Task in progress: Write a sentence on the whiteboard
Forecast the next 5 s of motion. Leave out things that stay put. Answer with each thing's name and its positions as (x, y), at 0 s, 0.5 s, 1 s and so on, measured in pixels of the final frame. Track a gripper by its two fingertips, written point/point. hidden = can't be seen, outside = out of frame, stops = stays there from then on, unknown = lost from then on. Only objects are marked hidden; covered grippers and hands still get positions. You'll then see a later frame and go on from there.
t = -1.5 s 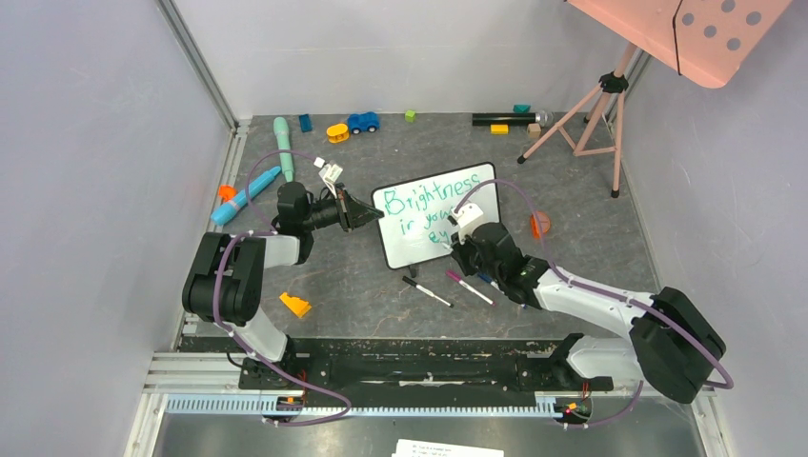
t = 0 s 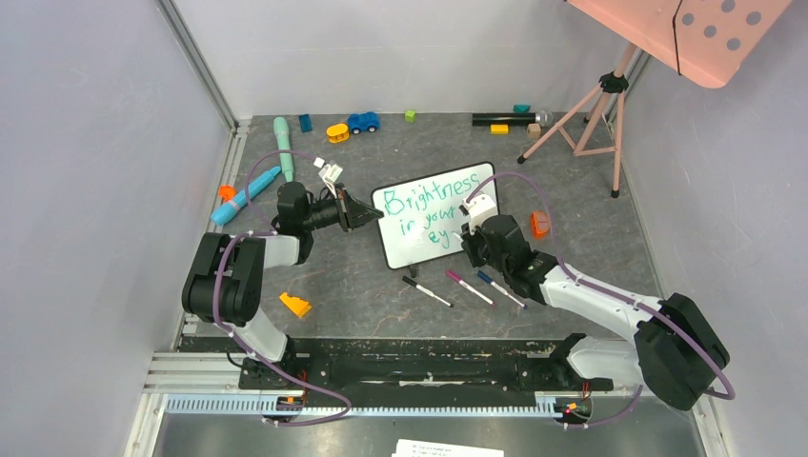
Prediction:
robot's right gripper: (465, 242)/(466, 241) (468, 240)/(470, 239) (471, 239)/(472, 238) (471, 236)/(472, 236) (470, 235)/(471, 235) (466, 234)/(468, 233) (465, 234)/(466, 234) (468, 243)/(469, 242) (473, 242)/(475, 241) (477, 233)/(479, 233) (479, 232)/(481, 232)

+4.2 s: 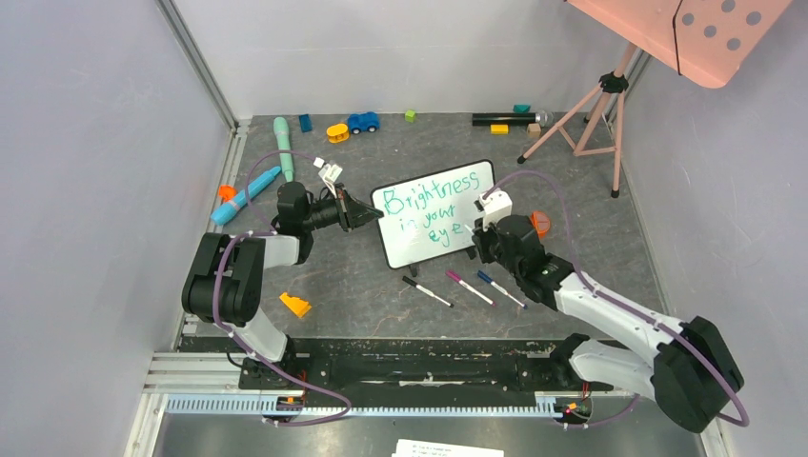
green whiteboard marker: (482, 240) (483, 238) (483, 235) (483, 234) (483, 235) (482, 236) (486, 241) (484, 241) (488, 241) (491, 240) (502, 238)
robot's right gripper: (475, 235)/(477, 235) (479, 233)/(481, 232) (479, 231)/(480, 230) (476, 229)/(478, 228) (471, 231)/(473, 231) (475, 233)/(477, 233) (479, 240)/(481, 239) (476, 239)/(477, 238) (485, 237)/(487, 236) (485, 239)/(486, 238) (497, 234)/(498, 233)

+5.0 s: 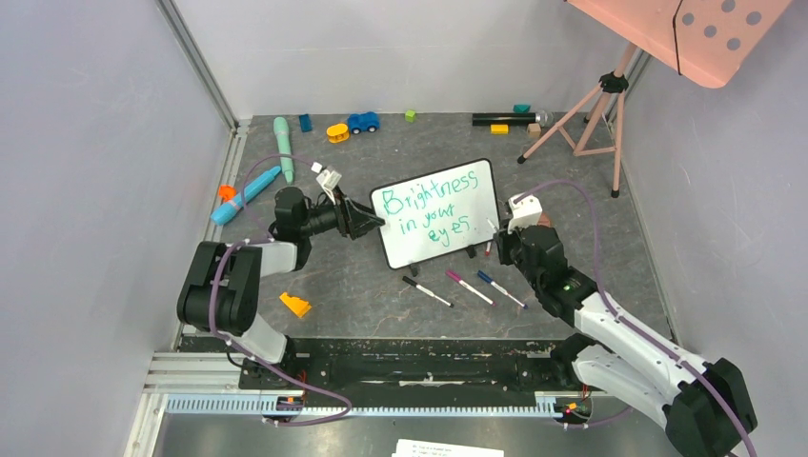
green whiteboard marker: (502, 239) (502, 237) (502, 233) (502, 230) (502, 230) (503, 228) (505, 227) (495, 229) (473, 237) (464, 246) (448, 263)
green marker cap: hidden (303, 247) (303, 247) (303, 247) (303, 247) (303, 247) (303, 247) (317, 227) (358, 205) (392, 241) (397, 263)
robot's left gripper: (374, 212)/(383, 221) (334, 199)/(357, 209) (271, 234)/(288, 209) (287, 256)/(293, 222) (298, 256)/(299, 231) (300, 262)/(300, 244) (305, 252)/(305, 249) (313, 228)/(313, 228) (362, 201)/(362, 201) (398, 251)/(398, 251) (399, 265)/(399, 265)
robot's right gripper: (497, 233)/(498, 233) (498, 233)/(500, 233) (496, 231)/(498, 230) (497, 229)/(499, 229) (497, 227)/(499, 226) (498, 223)/(499, 223) (501, 222)/(503, 221) (484, 229)/(485, 229) (470, 229)/(471, 228) (458, 249)/(459, 249) (440, 268)/(441, 267)

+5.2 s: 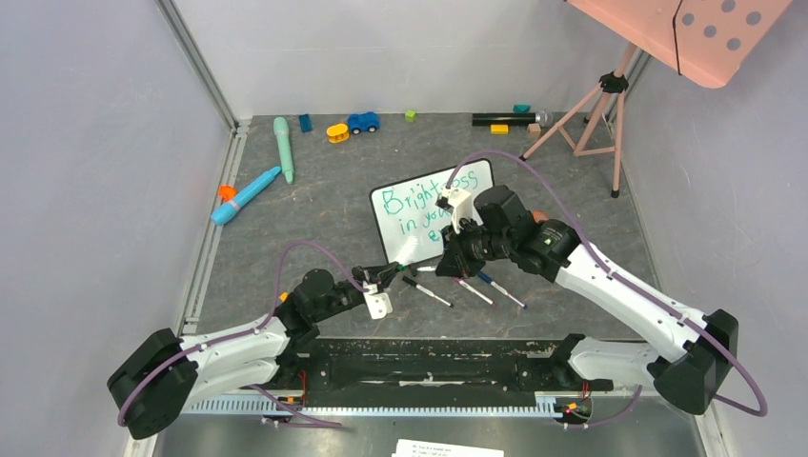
green whiteboard marker: (443, 269) (433, 263) (429, 264) (425, 265) (423, 266) (422, 268) (424, 270) (428, 273) (435, 277) (440, 282) (445, 287)
robot's left gripper: (399, 266)/(399, 266) (397, 266)/(397, 266) (397, 266)/(397, 266) (397, 266)/(397, 266) (397, 267)/(397, 267) (405, 267)/(405, 267) (403, 278)/(403, 278) (407, 293)/(407, 293) (426, 302)/(426, 302) (426, 239)/(438, 255) (365, 223)/(389, 232)
robot's right gripper: (437, 270)/(438, 269) (428, 266)/(429, 265) (423, 268)/(424, 267) (421, 269)/(422, 268) (421, 270)/(422, 269) (421, 268)/(422, 267) (418, 278)/(419, 277) (420, 292)/(421, 291) (437, 299)/(438, 298) (448, 273)/(449, 272) (450, 282)/(452, 281)

